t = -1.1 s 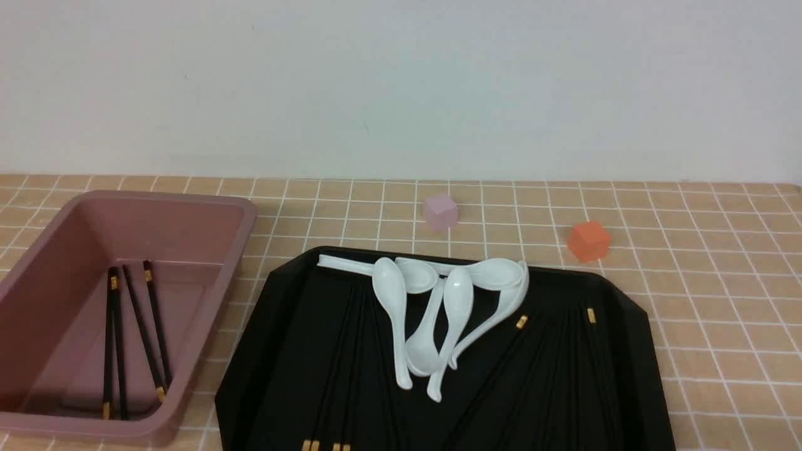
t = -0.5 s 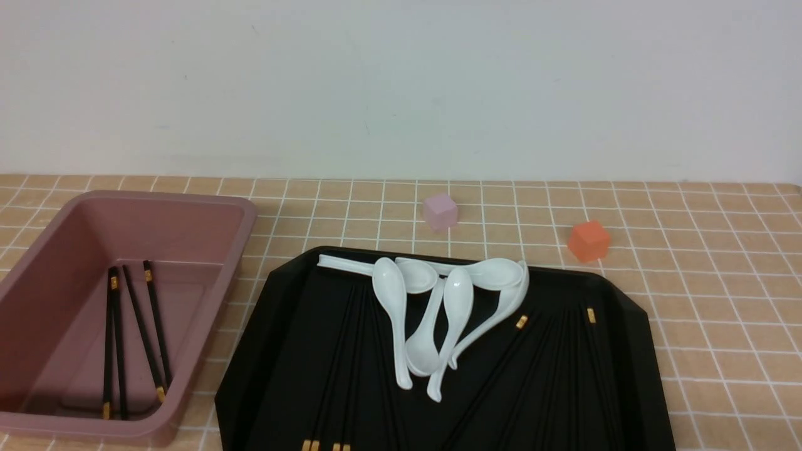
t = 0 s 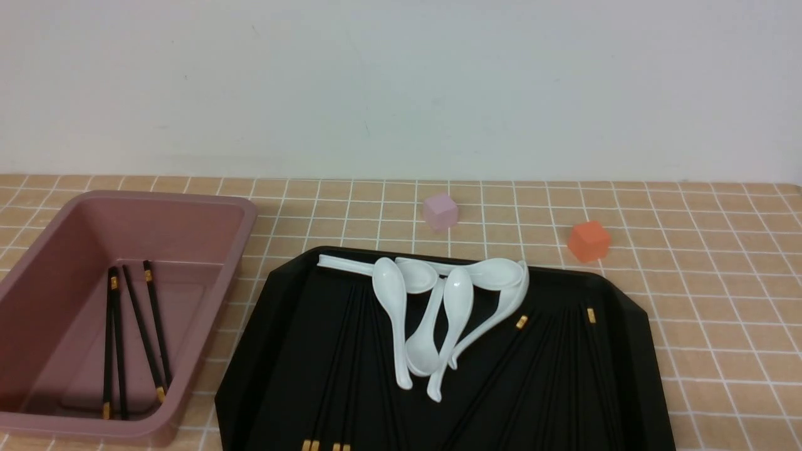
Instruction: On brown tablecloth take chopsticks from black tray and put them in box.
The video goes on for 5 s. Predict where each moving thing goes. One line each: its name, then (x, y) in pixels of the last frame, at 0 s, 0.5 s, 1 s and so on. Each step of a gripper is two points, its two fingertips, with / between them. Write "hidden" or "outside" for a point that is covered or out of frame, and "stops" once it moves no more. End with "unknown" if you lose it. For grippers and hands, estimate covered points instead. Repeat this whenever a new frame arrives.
black chopstick with gold band: (328, 373) (328, 373) (328, 373) (328, 373) (328, 373) (328, 373) (328, 373) (327, 373) (229, 247) (85, 252) (108, 293)
black chopstick with gold band: (336, 373) (336, 373) (336, 373) (336, 373) (336, 373) (336, 373) (336, 373) (333, 373) (236, 247) (90, 252) (114, 285)
robot's left gripper: outside outside (85, 450)/(84, 448) (118, 445)/(118, 445) (288, 437)/(291, 437) (291, 435)/(331, 439) (292, 435)/(331, 440) (306, 440)/(320, 441) (262, 340)/(278, 340) (73, 308)/(90, 303) (92, 325)/(123, 313)

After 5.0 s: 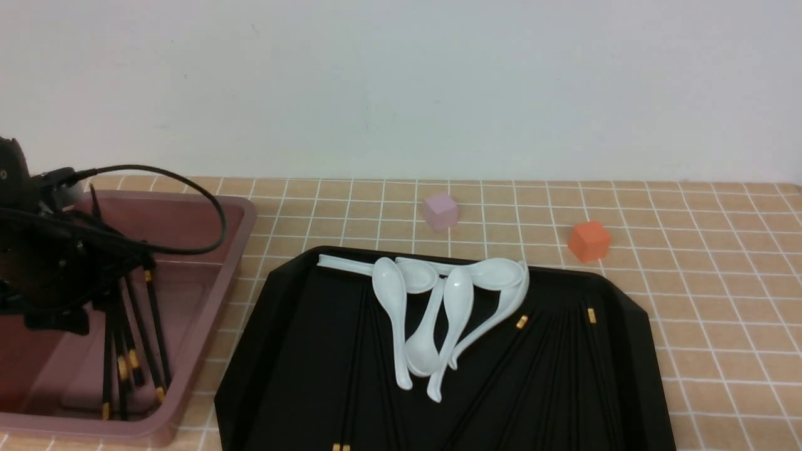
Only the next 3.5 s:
black chopstick with gold band: (110, 296) (117, 345) stops
black chopstick with gold band: (117, 287) (158, 335) stops
robot's left gripper: (90, 326)/(122, 314) (28, 327)/(28, 327) outside outside outside outside stops

